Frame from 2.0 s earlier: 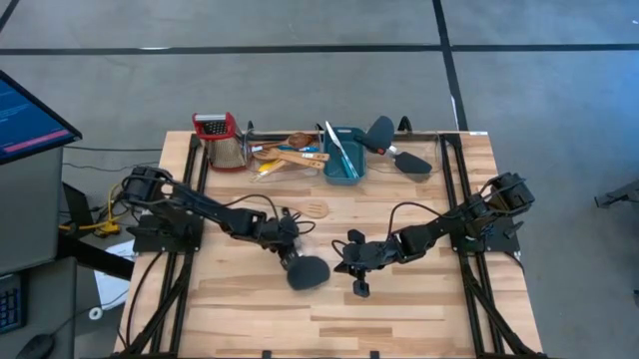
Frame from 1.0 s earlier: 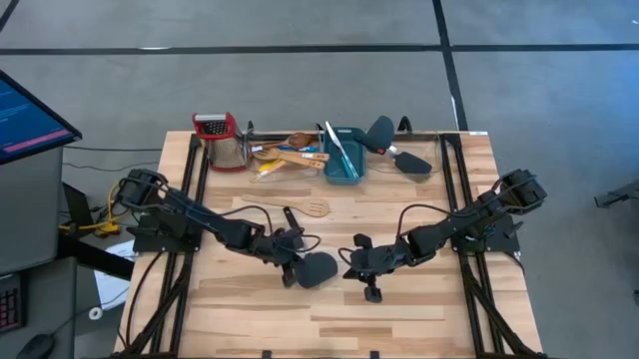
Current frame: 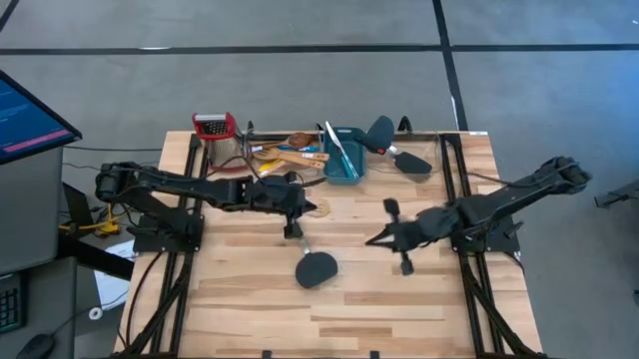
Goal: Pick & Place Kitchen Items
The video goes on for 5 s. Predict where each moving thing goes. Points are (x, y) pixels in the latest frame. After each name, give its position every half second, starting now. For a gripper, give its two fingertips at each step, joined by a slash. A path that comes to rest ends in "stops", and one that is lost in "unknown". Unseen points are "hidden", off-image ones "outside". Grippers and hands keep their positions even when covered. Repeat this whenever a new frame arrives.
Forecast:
robot's left gripper: (317, 208)/(317, 208) (324, 189)/(324, 189) (354, 188)/(354, 188) (322, 222)/(322, 222) (306, 227)/(306, 227) (305, 220)/(305, 220) (302, 221)/(302, 221) (303, 221)/(298, 228) (304, 220)/(297, 228) (303, 226)/(297, 232) (300, 233)/(295, 240)
robot's right gripper: (365, 245)/(365, 245) (383, 211)/(383, 211) stops

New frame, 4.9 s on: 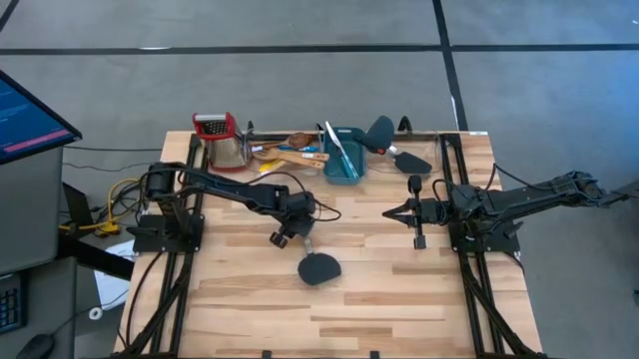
black wide spatula: (313, 253) (317, 255) (321, 247) (323, 228) (321, 200) (319, 171) (324, 167) (334, 179) (338, 187) (347, 189) (349, 190)
robot's left gripper: (301, 231)/(296, 238) (297, 239)/(294, 245) (300, 236)/(299, 239) (301, 219)/(301, 221) (311, 188)/(311, 190) (312, 180)/(312, 182) (304, 182)/(304, 184) (314, 191)/(315, 193) (317, 200)/(317, 202) (325, 206)/(325, 207) (335, 207)/(335, 209)
robot's right gripper: (383, 214)/(383, 214) (383, 214)/(383, 214) (383, 214)/(383, 214) (383, 214)/(383, 214) (383, 214)/(383, 214) (383, 214)/(383, 214) (368, 202)/(368, 202) (337, 197)/(337, 197) (327, 205)/(329, 191) (327, 209)/(329, 193) (328, 201)/(329, 197)

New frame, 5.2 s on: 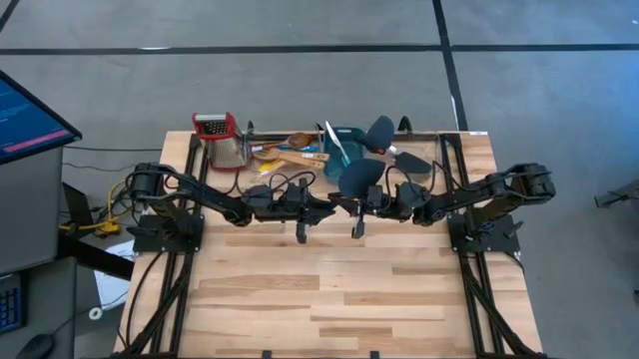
black wide spatula: (348, 190) (348, 191) (348, 192) (371, 181) (407, 162) (418, 150) (417, 143) (413, 138) (406, 139) (410, 135) (415, 141)
robot's left gripper: (335, 207)/(335, 209) (335, 207)/(335, 211) (335, 201)/(335, 208) (325, 198)/(324, 211) (308, 198)/(308, 208) stops
robot's right gripper: (328, 200)/(329, 199) (328, 201)/(328, 201) (328, 203)/(328, 203) (340, 191)/(340, 191) (393, 161)/(393, 161) (404, 147)/(404, 147) (402, 141)/(402, 141) (396, 141)/(396, 141) (387, 146)/(389, 145) (392, 147)/(396, 145) (391, 155)/(401, 150)

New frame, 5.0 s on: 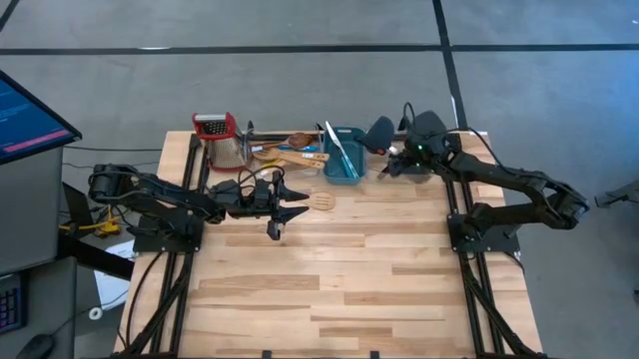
black wide spatula: (415, 141) (418, 154) stops
robot's left gripper: (309, 198)/(309, 208) (309, 198)/(309, 208) (310, 199)/(309, 208) (311, 208)/(310, 217) (309, 224)/(309, 229) (307, 228)/(307, 229) (307, 227)/(307, 227) (307, 227)/(307, 227) (292, 203)/(292, 203) (301, 200)/(301, 200) (302, 197)/(302, 197)
robot's right gripper: (391, 155)/(401, 150) (396, 162)/(408, 155) (391, 183)/(400, 175) (370, 210)/(371, 202) (354, 221)/(354, 221) (329, 214)/(329, 214) (326, 205)/(326, 205) (326, 217)/(326, 217) (328, 219)/(328, 219) (335, 217)/(335, 217) (338, 217)/(338, 217)

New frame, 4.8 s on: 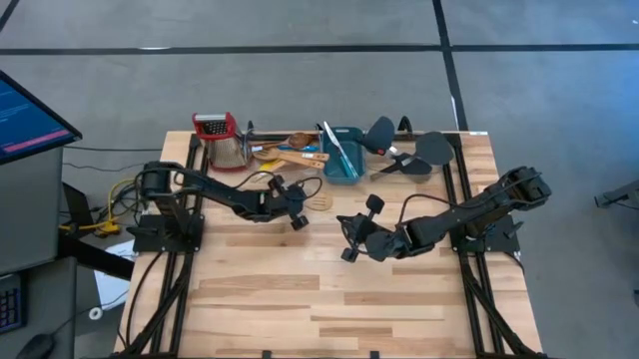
wooden slotted spoon: (296, 199) (299, 207) (299, 218) (299, 228) (299, 236) stops
robot's left gripper: (302, 197)/(302, 197) (303, 207)/(303, 207) (305, 228)/(305, 228) (318, 234)/(318, 234) (303, 220)/(303, 221) (286, 211)/(286, 211) (272, 213)/(273, 213) (272, 221)/(272, 221) (277, 236)/(277, 236) (275, 229)/(275, 229) (273, 217)/(273, 217)
robot's right gripper: (337, 217)/(337, 217) (338, 216)/(338, 216) (338, 218)/(338, 218) (337, 235)/(337, 235) (333, 246)/(333, 246) stops

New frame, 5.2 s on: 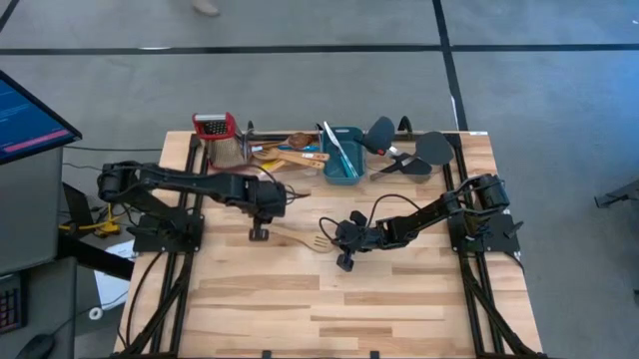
wooden slotted spoon: (299, 236) (299, 236) (299, 236) (299, 236) (299, 236) (298, 236) (298, 233) (298, 217) (296, 183) (292, 167) (287, 156)
robot's left gripper: (272, 218)/(272, 218) (272, 220)/(271, 222) (272, 220)/(271, 229) (272, 222)/(271, 234) (265, 226)/(264, 236) (265, 230)/(265, 234) (265, 230)/(265, 234) (267, 228)/(267, 230) (267, 202)/(268, 204) (259, 177)/(260, 179) (252, 164)/(253, 167)
robot's right gripper: (335, 244)/(335, 244) (335, 244)/(335, 244) (335, 244)/(335, 244) (335, 244)/(335, 244) (335, 243)/(335, 243) (335, 243)/(335, 243) (334, 242)/(334, 242) (346, 245)/(346, 245) (359, 245)/(359, 245) stops

